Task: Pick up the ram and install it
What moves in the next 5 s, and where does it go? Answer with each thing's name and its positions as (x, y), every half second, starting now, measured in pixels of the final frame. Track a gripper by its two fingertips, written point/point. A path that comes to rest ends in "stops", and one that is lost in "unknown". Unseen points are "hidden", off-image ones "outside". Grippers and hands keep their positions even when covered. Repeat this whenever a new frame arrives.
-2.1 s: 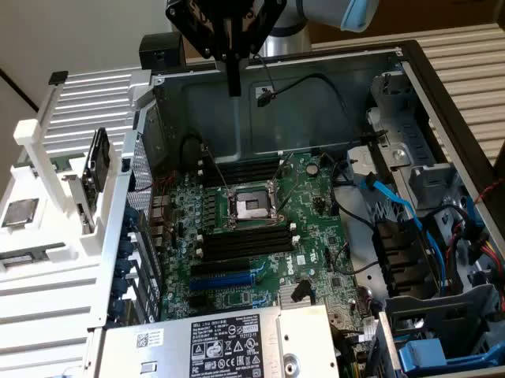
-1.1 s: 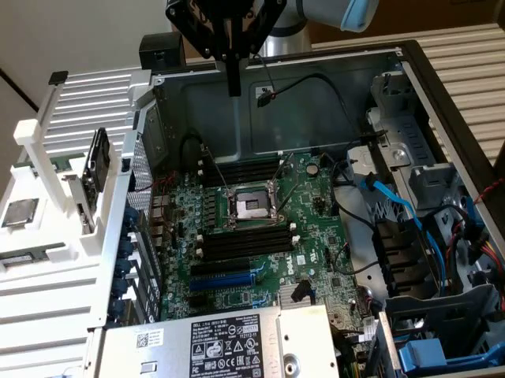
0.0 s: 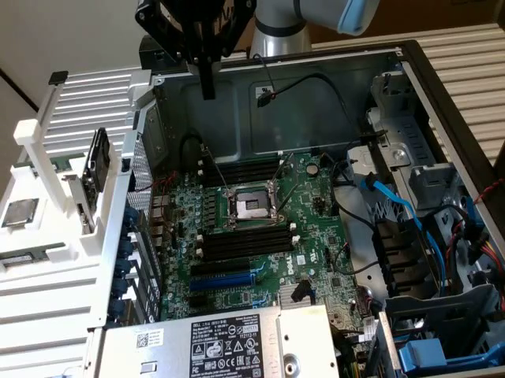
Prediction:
black two-finger gripper: (207, 99)/(213, 98) (189, 101)/(195, 101) (162, 105)/(168, 104) (129, 109)/(136, 108) (101, 113)/(107, 113) (68, 119)/(74, 119) outside outside outside outside outside

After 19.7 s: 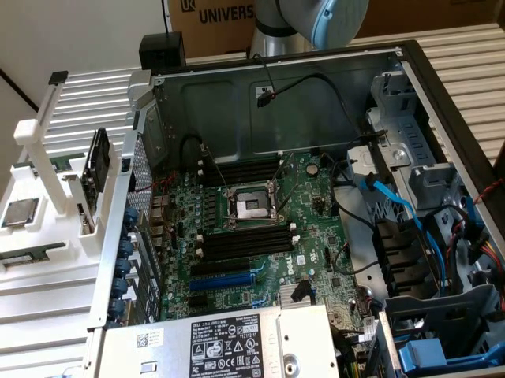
black two-finger gripper: outside outside outside outside outside outside (2, 239)/(5, 232) (7, 240)/(10, 232) (12, 241)/(15, 233) (17, 241)/(21, 234) (20, 242)/(24, 234)

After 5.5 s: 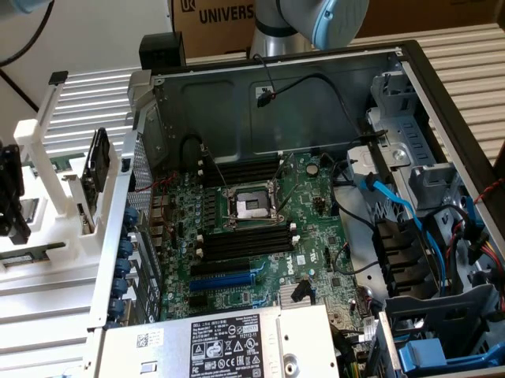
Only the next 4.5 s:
black two-finger gripper: (20, 243)/(24, 233) (21, 246)/(26, 233) (22, 248)/(27, 235) (25, 252)/(30, 238) (28, 254)/(32, 241) (30, 256)/(34, 243) (33, 259)/(37, 245) (33, 259)/(37, 246) stops

